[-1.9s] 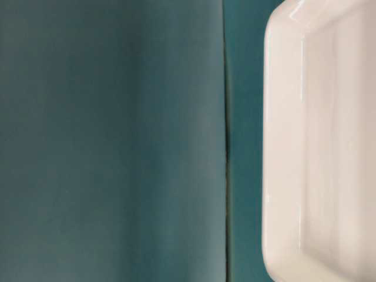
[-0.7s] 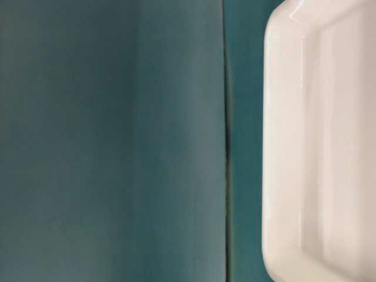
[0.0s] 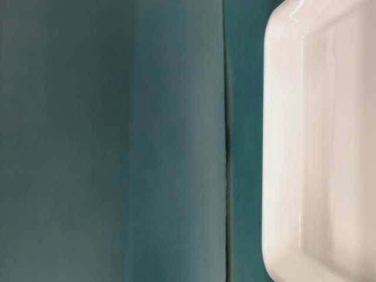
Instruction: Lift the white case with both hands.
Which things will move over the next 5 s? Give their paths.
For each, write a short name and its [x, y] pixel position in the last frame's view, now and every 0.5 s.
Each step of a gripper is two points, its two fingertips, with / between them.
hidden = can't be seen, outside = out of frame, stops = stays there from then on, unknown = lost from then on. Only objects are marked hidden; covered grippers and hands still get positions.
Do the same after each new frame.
white case: [333, 141] [333, 141] [333, 141] [333, 141] [333, 141] [333, 141] [329, 141] [320, 142] [302, 143] [249, 141] [196, 138]
right gripper: outside outside outside [286, 1]/[203, 0] [286, 8]/[203, 0] outside outside outside [288, 2]/[179, 0] outside outside

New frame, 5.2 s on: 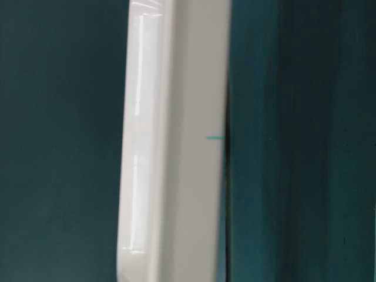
white case: [173, 137] [50, 120] [11, 114] hidden hidden hidden hidden [38, 120] [135, 133] [220, 141] [269, 142]

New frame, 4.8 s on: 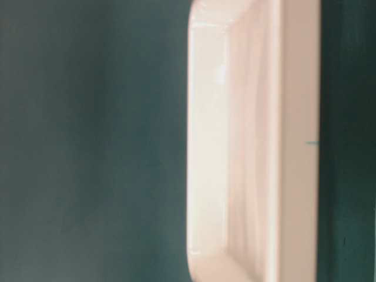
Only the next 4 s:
white case: [254, 142] [289, 142] [316, 142] [328, 139] [332, 138] stops
left gripper: outside outside outside [308, 281]/[194, 280] [308, 281]/[194, 280] [311, 280]/[203, 281] outside outside outside
right gripper: outside outside [282, 0]/[175, 2] [302, 0]/[196, 5] [308, 0]/[203, 6] [313, 1]/[210, 4] outside outside outside

